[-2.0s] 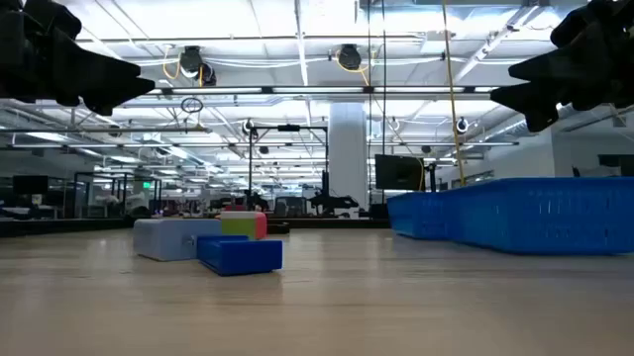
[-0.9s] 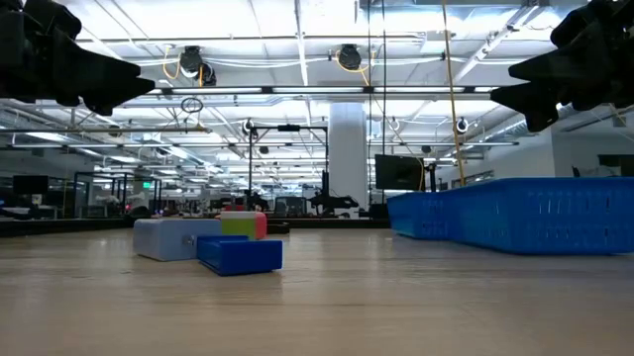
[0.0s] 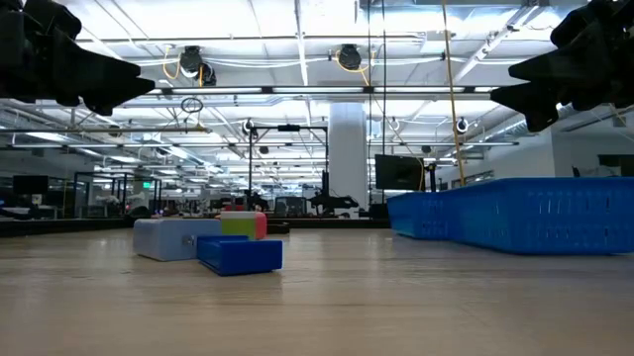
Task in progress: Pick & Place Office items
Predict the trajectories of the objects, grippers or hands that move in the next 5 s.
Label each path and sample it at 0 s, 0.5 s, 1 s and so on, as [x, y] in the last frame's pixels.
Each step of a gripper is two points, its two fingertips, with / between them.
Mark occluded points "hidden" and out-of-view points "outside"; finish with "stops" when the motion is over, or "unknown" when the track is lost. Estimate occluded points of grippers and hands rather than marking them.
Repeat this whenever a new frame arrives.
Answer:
robot's left gripper: [154, 87]/[139, 74] [154, 87]/[139, 74] [154, 87]/[139, 74] [154, 87]/[139, 74] [154, 87]/[139, 74] [154, 87]/[139, 74] [154, 87]/[139, 74] [154, 87]/[139, 74] [154, 87]/[139, 74] [154, 87]/[139, 73] [155, 71]/[152, 51]

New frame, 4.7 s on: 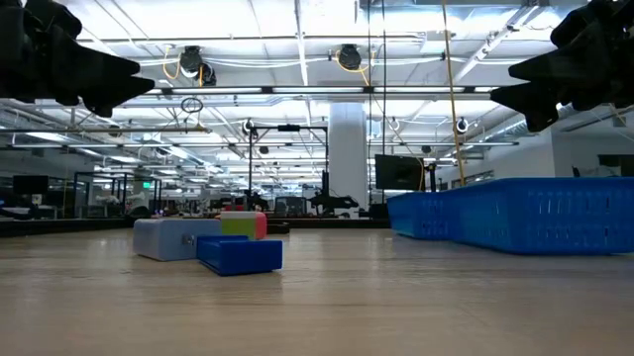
red wall charger: [239, 219] [239, 219] [239, 219] [239, 219] [239, 219] [240, 219] [242, 219] [244, 217] [256, 162] [267, 134] [277, 116]
robot's left gripper: [154, 83]/[140, 67] [149, 75]/[151, 50] [174, 106]/[190, 87] [217, 165]/[246, 155] [228, 213]/[260, 206] [222, 228]/[250, 225] [233, 224]/[252, 223] [238, 221]/[247, 222] [255, 161]/[263, 159] [269, 118]/[275, 113] [278, 116]/[282, 110]
robot's right gripper: [512, 91]/[496, 109] [512, 91]/[496, 109] [512, 91]/[496, 109] [512, 91]/[496, 109] [512, 91]/[496, 109] [512, 91]/[496, 109] [512, 91]/[496, 109] [512, 91]/[496, 109] [512, 91]/[496, 109] [512, 91]/[496, 109] [508, 69]/[493, 91]

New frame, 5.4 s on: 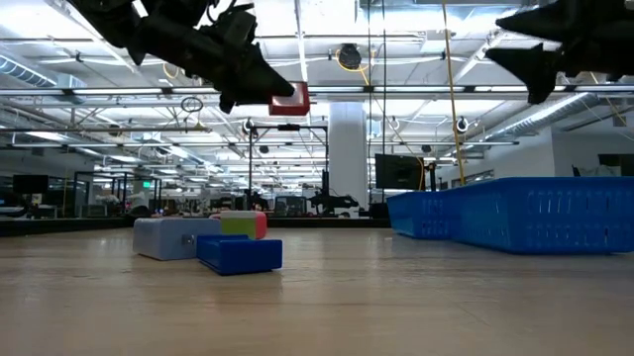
red wall charger: [289, 99] [333, 100] [369, 101] [373, 96] [370, 102] [370, 101] [370, 101] [369, 95] [373, 92] [387, 101] [402, 117]
robot's left gripper: [290, 99]/[294, 92] [335, 103]/[337, 94] [370, 101]/[372, 92] [370, 98]/[371, 88] [370, 101]/[371, 91] [369, 101]/[371, 92] [369, 102]/[370, 92] [355, 98]/[360, 69] [304, 90]/[302, 60] [250, 144]/[261, 121] [249, 147]/[259, 125]
robot's right gripper: [492, 48]/[486, 70] [458, 103]/[462, 115] [405, 95]/[410, 113] [380, 91]/[384, 110] [377, 86]/[376, 110] [377, 89]/[375, 102] [378, 82]/[376, 94] [380, 73]/[377, 84] [383, 76]/[380, 86] [396, 71]/[393, 81] [403, 72]/[401, 82]

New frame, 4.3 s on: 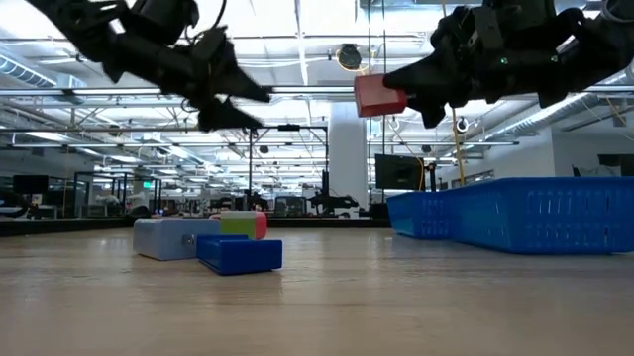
red wall charger: [380, 95] [396, 111] [411, 127] [427, 142] [435, 192] hidden hidden hidden hidden hidden hidden
pink dual USB charger: [251, 225] [251, 225] [251, 225] [251, 225] [251, 225] [251, 225] [251, 225] [251, 225] [251, 225] [258, 226] [271, 226]
robot's left gripper: [263, 126]/[270, 100] [248, 147]/[259, 125] [249, 147]/[259, 125] [249, 146]/[259, 125] [251, 143]/[261, 120] [251, 143]/[261, 121] [251, 143]/[261, 121] [255, 135]/[267, 104] [232, 194]/[254, 162] [245, 218]/[279, 191] [255, 192]/[282, 180]
robot's right gripper: [391, 77]/[388, 87] [402, 74]/[400, 83] [401, 78]/[400, 88] [430, 129]/[432, 131] [442, 184]/[443, 184] [435, 186]/[438, 185] [421, 154]/[428, 156] [400, 17]/[397, 39] [407, 21]/[402, 40] stops

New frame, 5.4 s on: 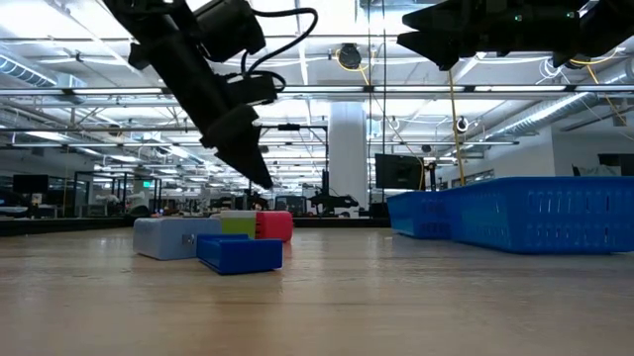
red wall charger: [238, 226] [260, 227] [248, 227] [231, 227] [219, 227] [241, 227] [283, 227] [325, 227] [310, 221] stops
pink dual USB charger: [273, 226] [353, 225] [377, 228] [392, 229] stops
green and white charger: [238, 226] [243, 224] [253, 226] [260, 227] stops
robot's left gripper: [262, 182]/[271, 186] [284, 220]/[294, 230] [242, 236]/[274, 236] [231, 229]/[256, 230] [170, 203]/[197, 210] [196, 233]/[229, 234] [292, 190]/[310, 183] [330, 198]/[341, 203] [300, 225]/[330, 229] [293, 237]/[327, 233] [283, 235]/[316, 229]

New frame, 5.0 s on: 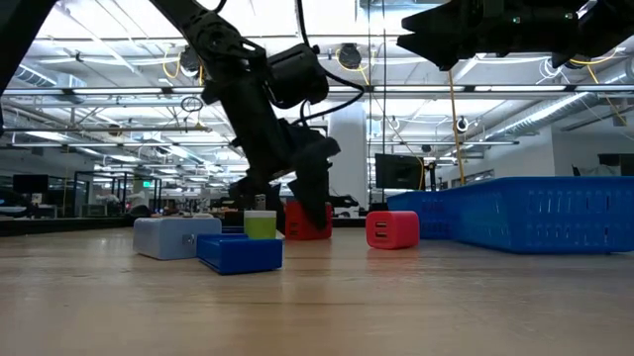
red wall charger: [308, 220] [299, 221] [295, 218] [335, 141] [374, 64] [375, 62] [374, 58] [374, 53] [374, 48] [395, 92] [423, 152]
robot's left gripper: [283, 235]/[316, 229] [284, 229]/[315, 227] [298, 221]/[306, 222] [367, 94]/[374, 88] [381, 69]/[387, 61] [383, 67]/[389, 58] [385, 66]/[390, 57] [382, 77]/[401, 35] [367, 82]/[383, 39] [352, 28]/outside [335, 84]/[352, 50]
robot's right gripper: [406, 26]/[402, 41] [406, 25]/[402, 41] [406, 29]/[402, 44] [409, 51]/[405, 68] [402, 52]/[396, 69] [392, 52]/[388, 69] [395, 45]/[390, 55] [395, 49]/[391, 59] [395, 52]/[391, 61] [409, 87]/[408, 93] [435, 131]/[436, 134]

